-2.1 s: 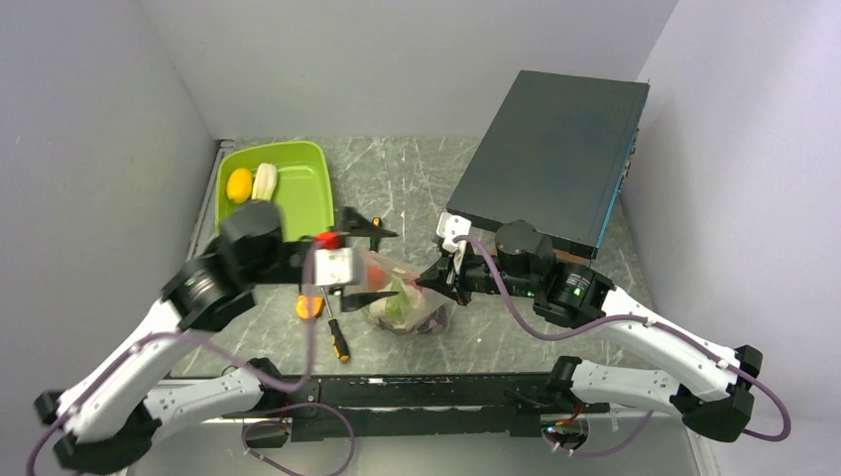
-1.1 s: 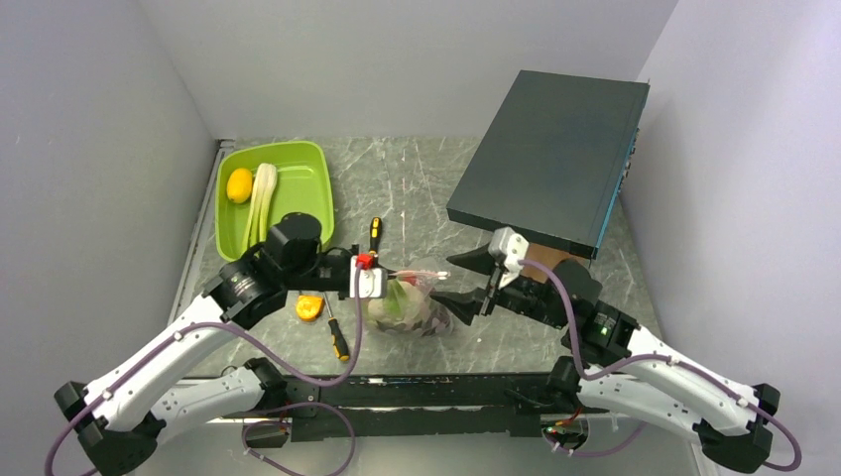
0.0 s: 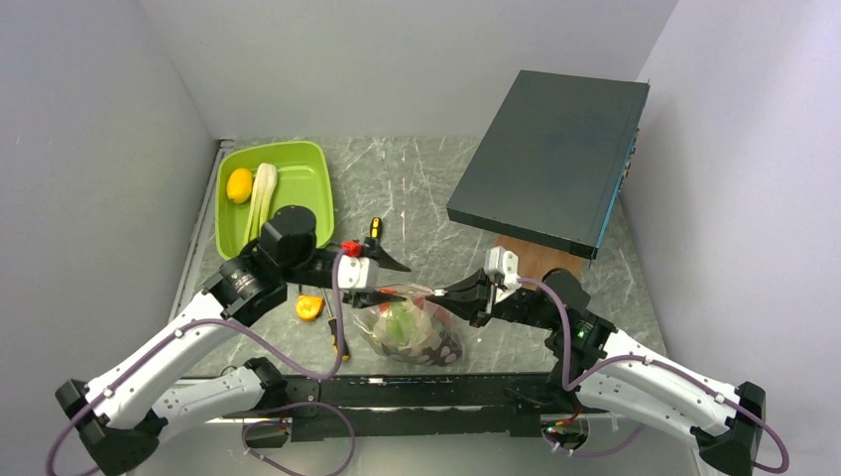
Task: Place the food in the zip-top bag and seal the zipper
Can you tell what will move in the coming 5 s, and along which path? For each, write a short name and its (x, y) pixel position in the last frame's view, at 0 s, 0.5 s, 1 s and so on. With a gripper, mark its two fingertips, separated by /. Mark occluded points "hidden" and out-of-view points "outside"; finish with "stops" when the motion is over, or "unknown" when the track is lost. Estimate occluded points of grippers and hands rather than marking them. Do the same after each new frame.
clear zip-top bag with food: (409, 325) (413, 327) (417, 328) (421, 324) (426, 318) (429, 321) (432, 317) (435, 309) (439, 306) (447, 300) (447, 299)
robot's left gripper: (410, 273)/(407, 300) (445, 273)/(443, 301) (443, 287)/(443, 287) (435, 279)/(435, 279) (422, 276)/(422, 276) (425, 283)/(425, 283) (423, 283)/(423, 283) (378, 290)/(378, 290) (360, 291)/(360, 291) (351, 262)/(374, 302) (360, 266)/(384, 291)
robot's right gripper: (426, 294)/(426, 294) (425, 295)/(425, 294) (426, 292)/(426, 292) (431, 284)/(431, 284) (424, 289)/(425, 281) (422, 289)/(422, 288) (439, 279)/(439, 279) (463, 268)/(463, 268) (482, 262)/(483, 262) stops

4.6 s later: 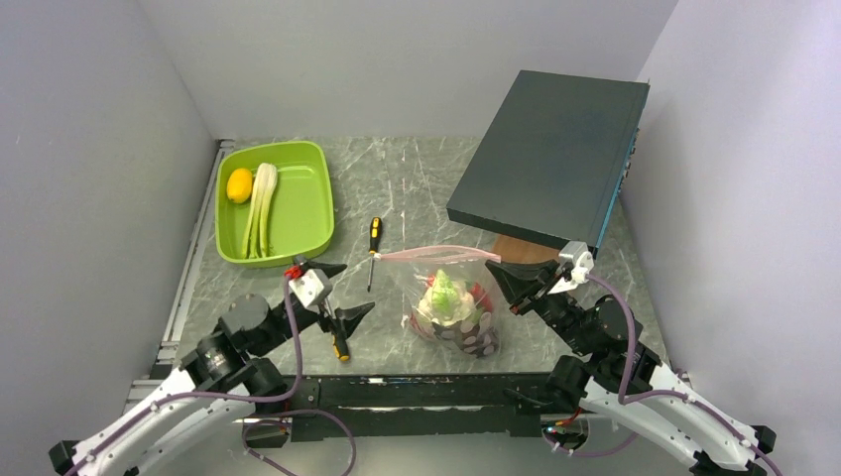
clear zip-top bag with food: (447, 300) (448, 298) (447, 295) (444, 291) (438, 291) (426, 299) (417, 306) stops
robot's left gripper: (347, 266)/(374, 301) (363, 260)/(386, 285) (383, 252)/(399, 283) (396, 262)/(401, 273) (393, 260)/(394, 262) (396, 280)/(396, 282) (386, 290)/(385, 292) (384, 282)/(384, 284) (382, 283)/(382, 285) (374, 269)/(377, 305) (380, 260)/(385, 294)
robot's right gripper: (487, 260)/(487, 259) (483, 258)/(484, 258) (481, 259)/(481, 259) (478, 260)/(479, 260) (450, 266)/(474, 232) (403, 287)/(410, 245) (395, 294)/(393, 261) (382, 297)/(386, 261) (383, 291)/(386, 277) (403, 276)/(403, 275) (400, 281)/(400, 280)

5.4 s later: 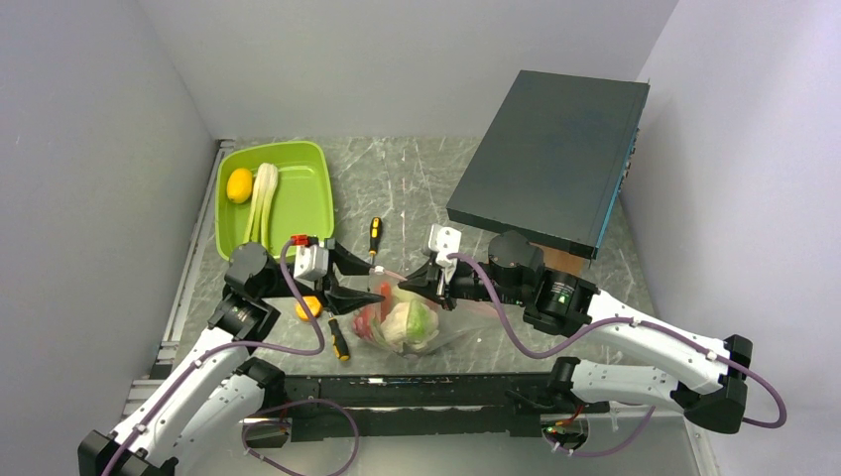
clear zip-top bag with food: (406, 313) (404, 314) (401, 314) (400, 314) (398, 313) (398, 314) (397, 315) (396, 314) (394, 313) stops
robot's left gripper: (384, 273)/(384, 296) (385, 283)/(385, 283) (383, 281)/(383, 281) (383, 281)/(383, 281) (383, 281)/(383, 281) (381, 280)/(381, 280) (382, 269)/(383, 291) (382, 280)/(382, 280) (375, 273)/(375, 273) (373, 268)/(374, 273) (373, 255)/(375, 285)
robot's right gripper: (399, 283)/(399, 283) (390, 288)/(396, 267) (372, 281)/(376, 265) (370, 279)/(374, 264) (370, 272)/(371, 268) (376, 273)/(377, 271) (380, 273)/(380, 271) (373, 279)/(374, 277) (373, 274)/(373, 272) (387, 274)/(387, 273) (386, 278)/(386, 276)

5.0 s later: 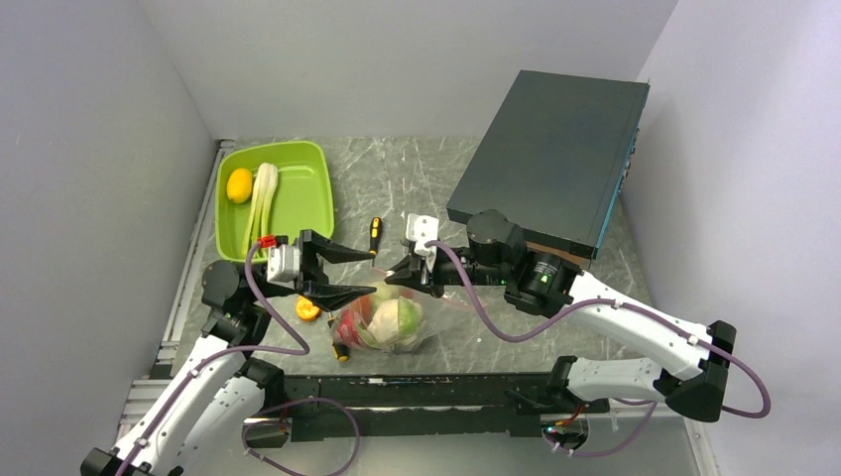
clear zip-top bag with food: (389, 316) (389, 316) (392, 316) (413, 319) (417, 320) (417, 320) (415, 318) (414, 316) (412, 303) (412, 296) (407, 292)
robot's left gripper: (373, 256)/(375, 285) (379, 273)/(379, 273) (370, 274)/(370, 274) (355, 255)/(355, 255) (389, 254)/(388, 294) (421, 265)/(417, 302) (413, 278)/(412, 290) (396, 277)/(396, 277) (377, 256)/(377, 256) (372, 252)/(372, 252) (366, 246)/(366, 246)
robot's right gripper: (386, 278)/(386, 276) (381, 278)/(382, 276) (391, 282)/(391, 280) (438, 296)/(438, 294) (428, 293)/(428, 292) (423, 291)/(423, 289) (420, 290)/(420, 289) (417, 287)/(417, 285) (448, 286)/(448, 285) (468, 293)/(469, 291) (443, 304)/(460, 266)

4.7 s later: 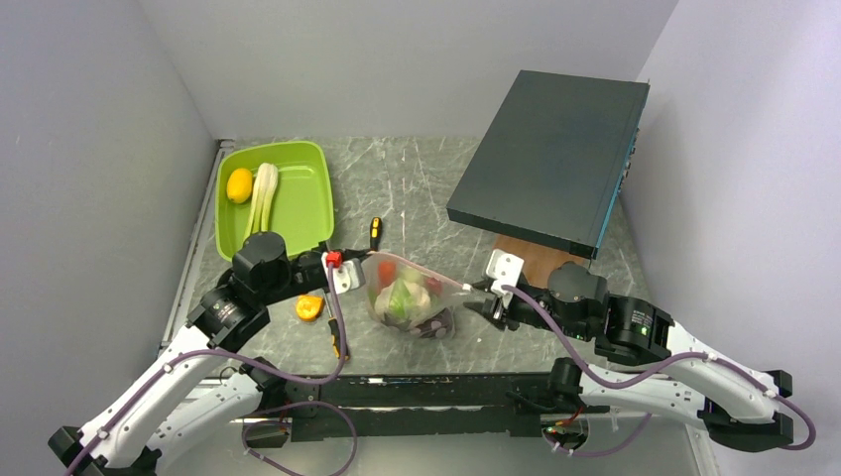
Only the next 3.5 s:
clear zip-top bag with food: (411, 295) (404, 290) (403, 293) (405, 293) (449, 284) (445, 293) (434, 298) (426, 298)
robot's left gripper: (370, 251)/(370, 251) (366, 247)/(366, 247) (371, 254)/(371, 254) (372, 257)/(372, 257) (340, 215)/(365, 257) (282, 190)/(325, 215) (266, 189)/(312, 208) (268, 189)/(314, 209)
robot's right gripper: (465, 302)/(471, 285) (428, 295)/(446, 258) (398, 278)/(413, 252) (397, 269)/(401, 263) (435, 252)/(435, 252) (456, 260)/(457, 260) (386, 270)/(390, 269) (381, 253)/(420, 232)

